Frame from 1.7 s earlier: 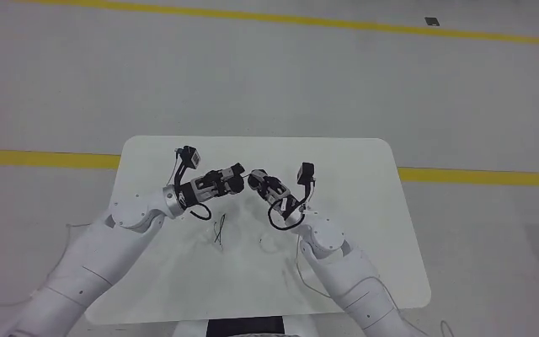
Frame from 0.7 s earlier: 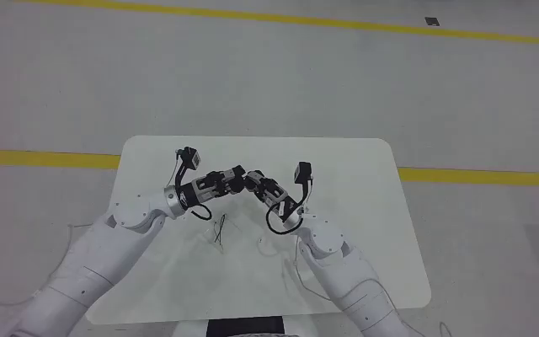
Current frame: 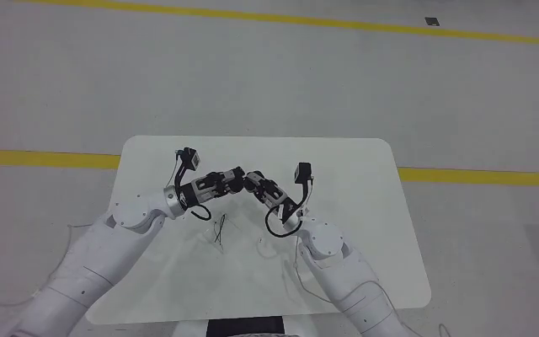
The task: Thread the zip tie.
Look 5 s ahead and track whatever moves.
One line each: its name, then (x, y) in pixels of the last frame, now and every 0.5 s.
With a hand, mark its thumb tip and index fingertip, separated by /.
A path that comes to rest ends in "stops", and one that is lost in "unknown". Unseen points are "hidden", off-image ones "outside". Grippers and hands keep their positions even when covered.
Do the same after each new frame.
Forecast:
black zip tie: (238, 179) (237, 179) (235, 180) (234, 181) (227, 192) (220, 207) (219, 215) stops
left robot hand: (234, 175)/(243, 172) (235, 177)/(241, 175) (234, 177)/(240, 176) (232, 179)/(239, 177) (225, 188)/(231, 187) (216, 202)/(223, 202) (216, 209)/(224, 209) stops
right robot hand: (248, 174)/(246, 178) (248, 173)/(246, 177) (248, 173)/(246, 178) (253, 166)/(250, 180) (256, 171)/(249, 194) (256, 181)/(246, 206) (253, 184)/(242, 210) (251, 186)/(241, 210) (241, 195)/(237, 209) (234, 205)/(234, 211) (233, 207)/(234, 211)

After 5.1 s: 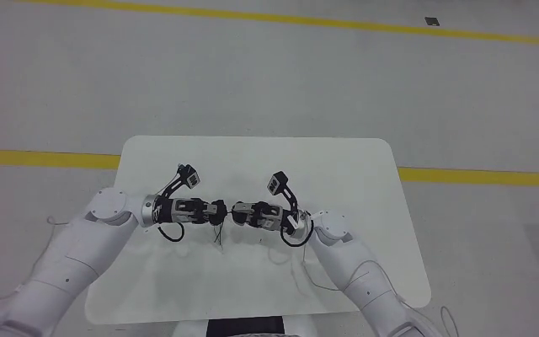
black zip tie: (220, 214) (221, 214) (221, 214) (225, 208) (228, 203) (230, 201) (229, 204) (227, 206) stops
right robot hand: (233, 207)/(234, 211) (233, 210)/(236, 208) (233, 210)/(236, 207) (236, 205)/(238, 203) (238, 200)/(241, 199) (240, 198)/(243, 197) (238, 201)/(242, 200) (237, 205)/(241, 202) stops

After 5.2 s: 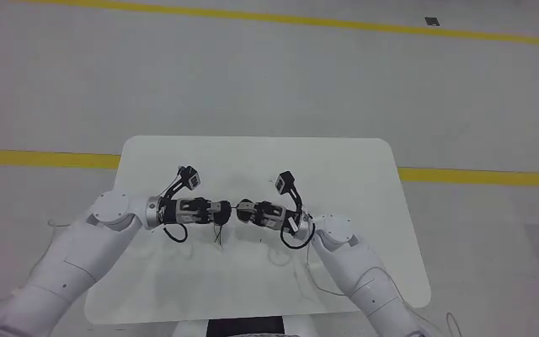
black zip tie: (227, 208) (224, 210) (221, 211) (221, 211) (220, 211) (219, 211) (210, 217) (212, 221) (208, 219) (203, 218) (197, 209)
left robot hand: (221, 206)/(227, 206) (221, 206)/(227, 207) (221, 207)/(227, 208) (220, 208)/(227, 208) (220, 208)/(227, 208) (220, 208)/(227, 208) (211, 215)/(218, 214) (213, 220)/(220, 219) (210, 218)/(216, 217) (205, 217)/(212, 217) (197, 207)/(205, 206)
right robot hand: (237, 206)/(241, 203) (234, 209)/(238, 206) (232, 211)/(237, 209) (233, 211)/(237, 208) (234, 210)/(238, 208) (235, 210)/(238, 207) (238, 205)/(242, 203) (238, 204)/(242, 201) (238, 203)/(241, 203) (235, 202)/(238, 210) (228, 203)/(238, 220)

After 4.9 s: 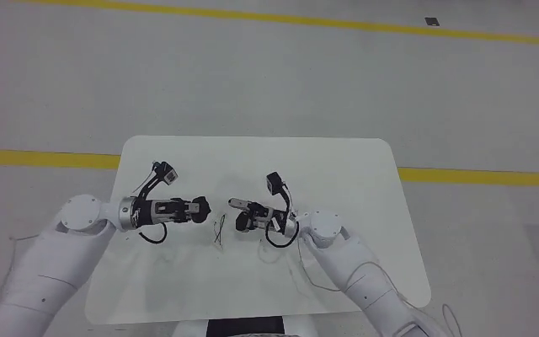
black zip tie: (199, 209) (192, 209) (192, 209) (177, 205) (157, 203) stops
left robot hand: (199, 207)/(206, 206) (191, 206)/(200, 206) (191, 206)/(200, 206) (176, 203)/(185, 201) (155, 201)/(164, 199) (151, 201)/(160, 199) stops
right robot hand: (230, 201)/(238, 219) (222, 207)/(237, 223) (202, 218)/(218, 222) (201, 219)/(217, 222) (201, 219)/(217, 222) (193, 233)/(210, 233) (191, 234)/(207, 233) (191, 233)/(207, 233) (198, 236)/(209, 232) (204, 238)/(212, 231) (204, 237)/(212, 230)

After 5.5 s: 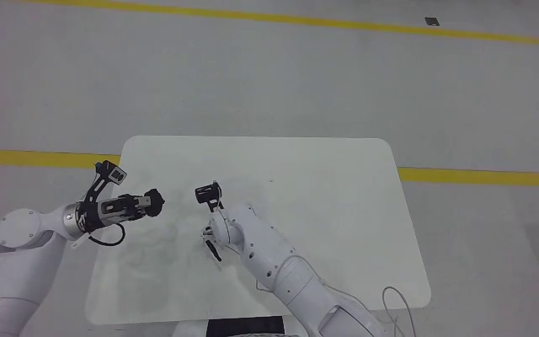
black zip tie: (153, 202) (153, 202) (153, 202) (153, 202) (153, 202) (153, 202) (169, 205) (182, 204) (189, 201) (195, 200) (201, 198)
black zip tie: hidden hidden hidden hidden hidden (209, 217) (211, 190) (213, 181) (216, 180) (221, 180) (225, 178)
left robot hand: (151, 201)/(160, 199) (151, 201)/(160, 199) (151, 201)/(160, 199) (151, 201)/(160, 199) (151, 201)/(160, 199) (151, 201)/(160, 199) (167, 203)/(176, 201) (180, 200)/(189, 199) (188, 197)/(196, 196) (193, 196)/(201, 195) (200, 195)/(208, 194)
right robot hand: (202, 234)/(212, 229) (200, 236)/(212, 229) (198, 236)/(212, 230) (202, 229)/(212, 223) (206, 222)/(213, 217) (210, 216)/(213, 210) (213, 190)/(217, 185) (214, 181)/(220, 177) (217, 179)/(223, 176) (221, 179)/(227, 177) (225, 178)/(232, 176)

